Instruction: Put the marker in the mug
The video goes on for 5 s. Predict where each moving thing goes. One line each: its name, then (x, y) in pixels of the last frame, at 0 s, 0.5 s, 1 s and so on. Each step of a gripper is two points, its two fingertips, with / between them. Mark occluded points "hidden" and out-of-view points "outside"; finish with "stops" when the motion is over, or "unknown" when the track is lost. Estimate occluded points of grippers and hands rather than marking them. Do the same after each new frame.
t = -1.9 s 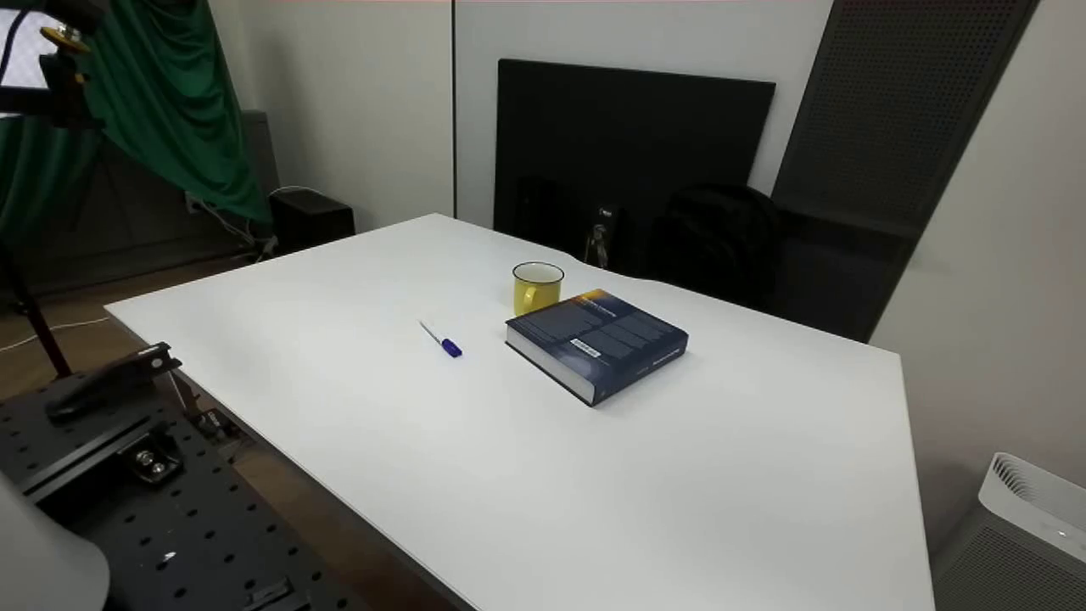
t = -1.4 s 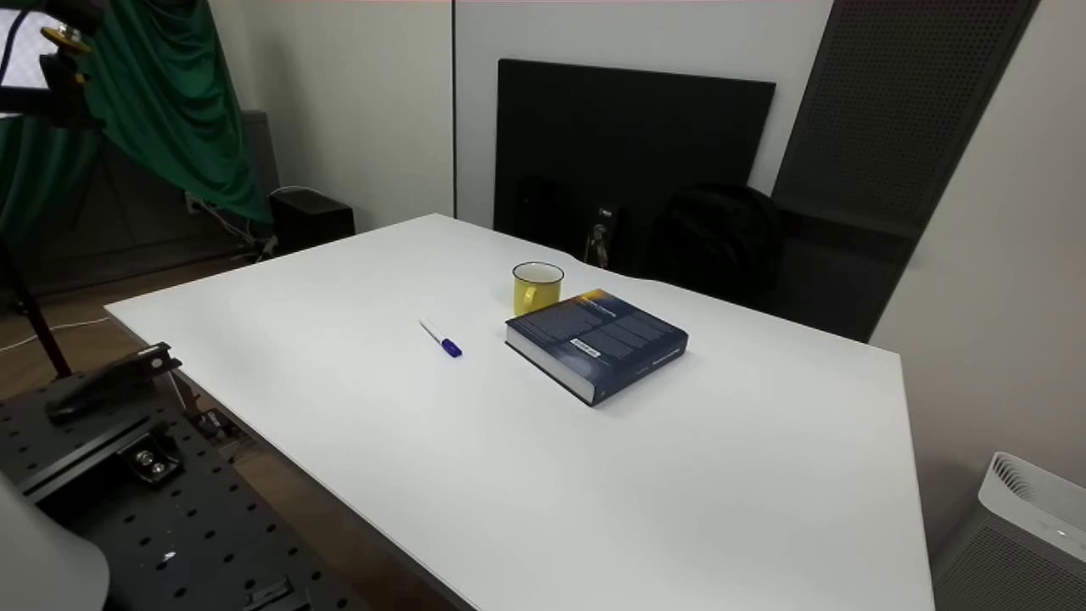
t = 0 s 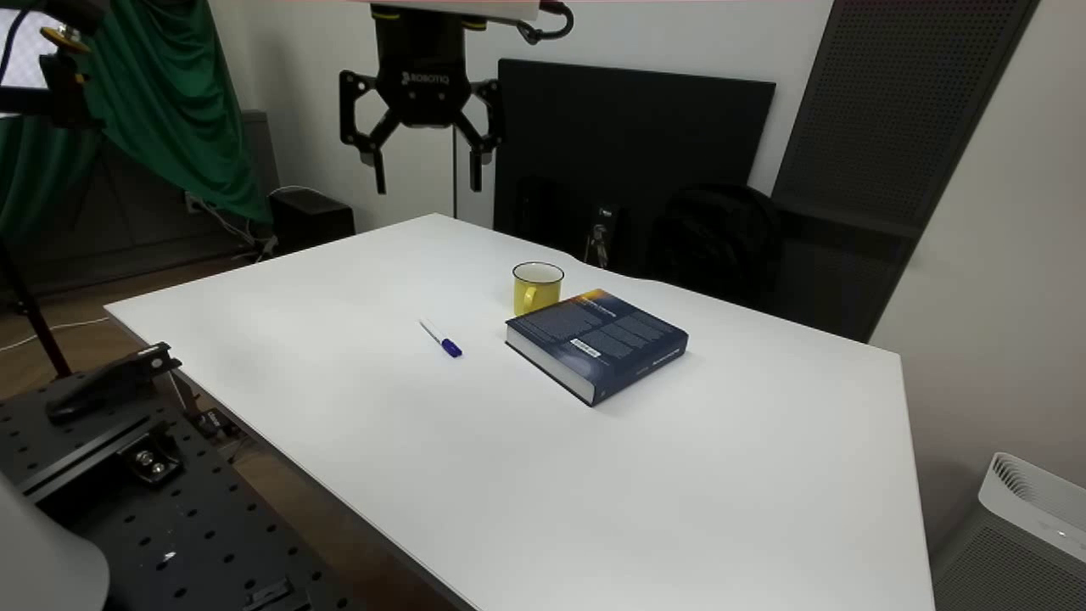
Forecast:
gripper: (476, 187)/(391, 190) (479, 195)/(396, 204) (487, 195)/(410, 211) (504, 225)/(447, 247) (500, 248)/(453, 266) (470, 274)/(426, 290) (449, 294)/(404, 308) (449, 295)/(405, 309) (464, 303)/(420, 316) (473, 316)/(429, 328) (454, 322)/(411, 333)

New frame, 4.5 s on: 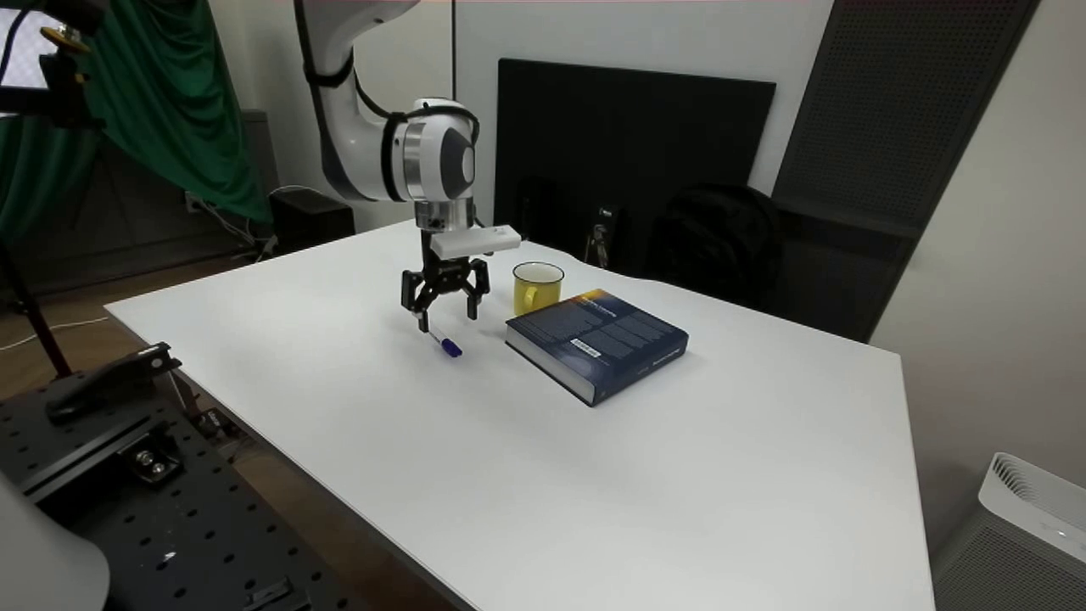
white marker with blue cap: (441, 339) (441, 339) (441, 339) (446, 339) (459, 341) (478, 325) (494, 282) (517, 239) (530, 221) (528, 221) (532, 232)
gripper: (472, 317)/(428, 329) (453, 321)/(409, 332) (440, 317)/(404, 325) (435, 318)/(422, 321) (450, 324)/(442, 326) (471, 310)/(462, 311) (480, 270)/(472, 271) (497, 225)/(489, 227) (528, 194)/(521, 198) stops

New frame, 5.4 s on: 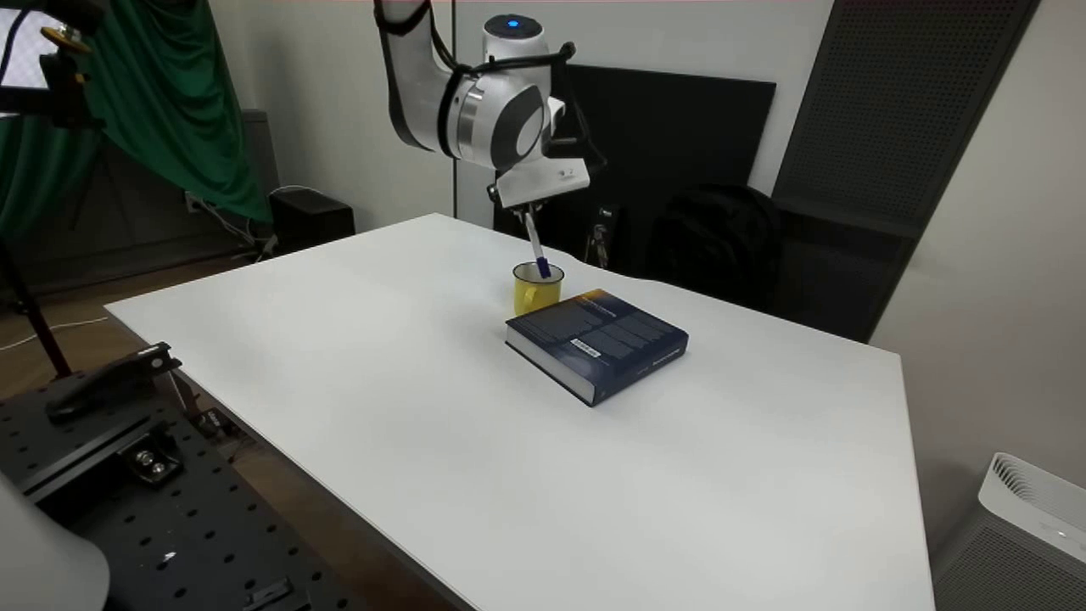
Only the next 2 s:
white marker with blue cap: (538, 246) (521, 258) (523, 265) (526, 272) (529, 280)
gripper: (533, 216)/(525, 218) (520, 230)/(512, 231) (524, 238)/(516, 240) (523, 248)/(495, 254) (518, 226)/(473, 236)

